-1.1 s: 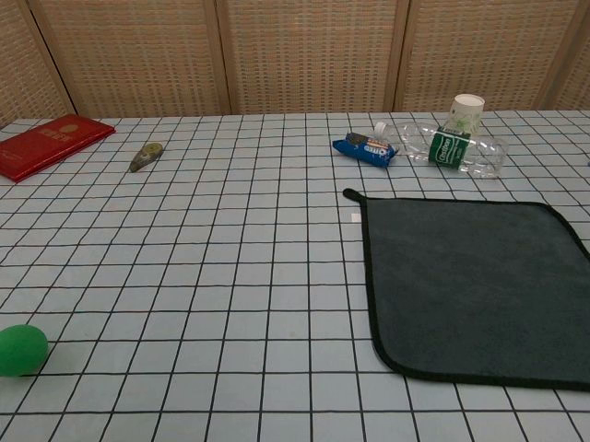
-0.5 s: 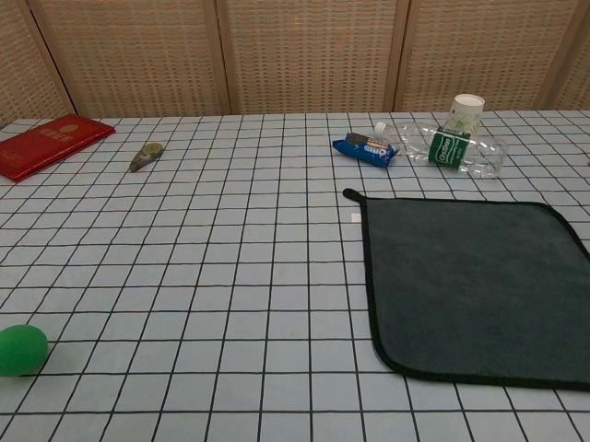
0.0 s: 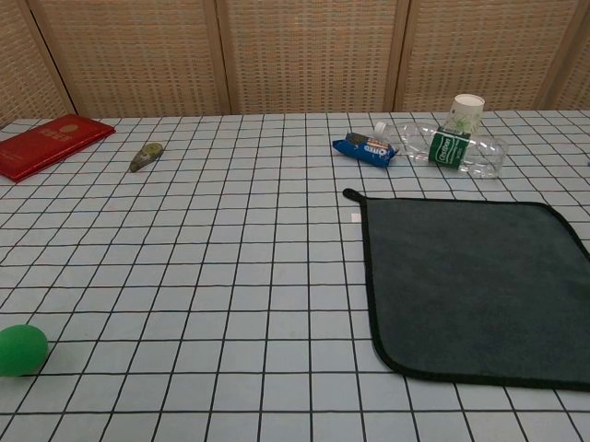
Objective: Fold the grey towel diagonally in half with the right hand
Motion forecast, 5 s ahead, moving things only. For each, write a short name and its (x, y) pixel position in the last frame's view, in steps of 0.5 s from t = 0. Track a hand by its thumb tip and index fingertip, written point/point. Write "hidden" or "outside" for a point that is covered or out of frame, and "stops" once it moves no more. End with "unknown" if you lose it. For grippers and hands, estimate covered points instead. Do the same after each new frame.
grey towel with yellow underside: (489, 290) (489, 290) (489, 290) (489, 290) (489, 290) (489, 292) (474, 282) (460, 268) (450, 259) (446, 257) (443, 254)
right robot hand: outside outside outside outside outside outside (547, 237)/(536, 239) (485, 212)/(474, 210) (433, 206)/(423, 202) (414, 207)/(404, 202) (410, 206)/(399, 200)

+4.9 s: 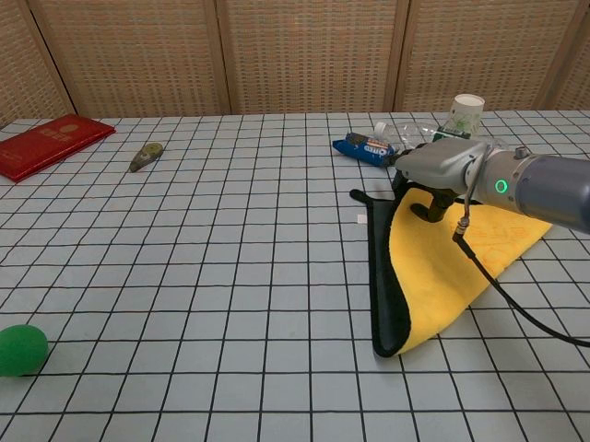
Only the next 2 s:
right robot hand: (411, 207)/(400, 202) (408, 204)/(391, 186) (416, 206)/(372, 137) (442, 176)/(392, 95) outside

